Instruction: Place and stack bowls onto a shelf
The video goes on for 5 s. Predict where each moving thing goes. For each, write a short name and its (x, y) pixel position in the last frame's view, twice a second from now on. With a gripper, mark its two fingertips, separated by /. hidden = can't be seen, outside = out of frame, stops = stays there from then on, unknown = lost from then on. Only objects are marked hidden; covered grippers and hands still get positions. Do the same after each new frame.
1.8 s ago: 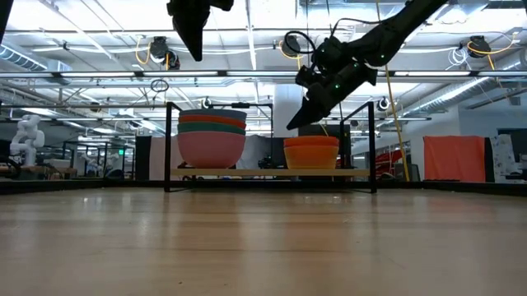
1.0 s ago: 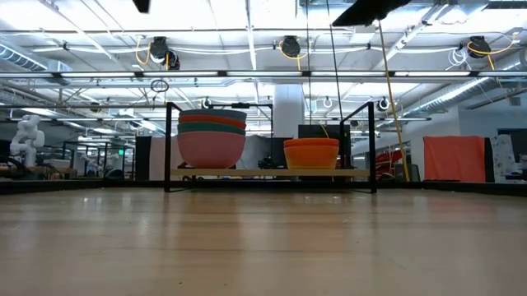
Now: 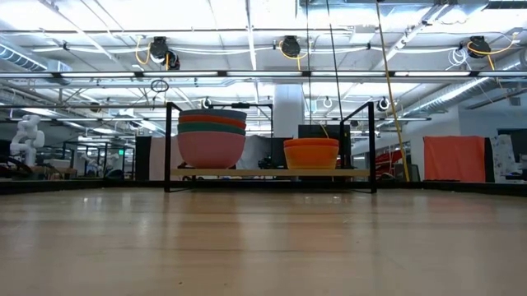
lime green bowl: hidden hidden hidden hidden hidden hidden hidden hidden (217, 56) (272, 37) (305, 66)
robot's left gripper: outside outside outside outside outside outside outside (95, 81)/(95, 81) (250, 24)/(250, 23) (283, 17)/(283, 17) (325, 50)/(325, 50)

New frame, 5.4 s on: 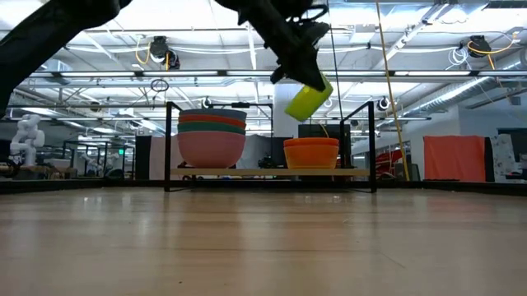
lime green bowl: (309, 98) (304, 127) (306, 132) (307, 136) (307, 136) (307, 136) (304, 142) (303, 145) stops
robot's left gripper: (324, 88)/(324, 88) (318, 119)/(318, 119) (317, 124)/(320, 122) (315, 98)/(318, 96) (281, 50)/(284, 47) (261, 34)/(264, 31) (255, 37)/(258, 33) (251, 39)/(254, 36) outside outside outside
robot's right gripper: outside outside outside outside (338, 33)/(338, 33) (306, 92)/(306, 92) (305, 131)/(305, 131) (312, 93)/(312, 93) (366, 29)/(366, 29) (396, 35)/(396, 35) (431, 19)/(431, 19)

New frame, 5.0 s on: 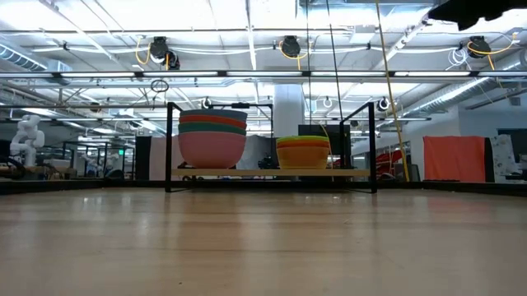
robot's left gripper: outside outside (72, 22)/(72, 20) (70, 40)/(70, 38) (68, 33)/(66, 31) outside (106, 2)/(104, 0) (114, 32)/(112, 31) (102, 38)/(99, 36) (96, 56)/(93, 55) (92, 76)/(89, 74)
robot's right gripper: (431, 19)/(431, 19) (462, 11)/(462, 11) (474, 18)/(474, 18) (476, 13)/(476, 13) (459, 18)/(459, 18) (433, 34)/(433, 34) (415, 47)/(415, 47) (404, 83)/(404, 83) (405, 83)/(405, 83) (405, 87)/(405, 87) (405, 91)/(405, 91)

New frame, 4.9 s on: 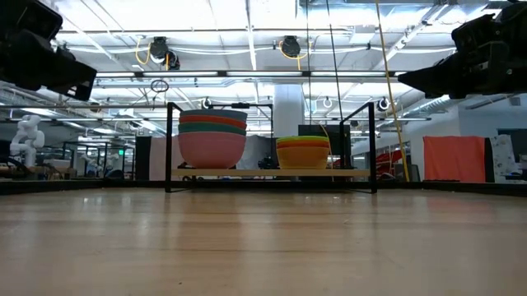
robot's left gripper: (92, 72)/(90, 71) (89, 86)/(86, 84) stops

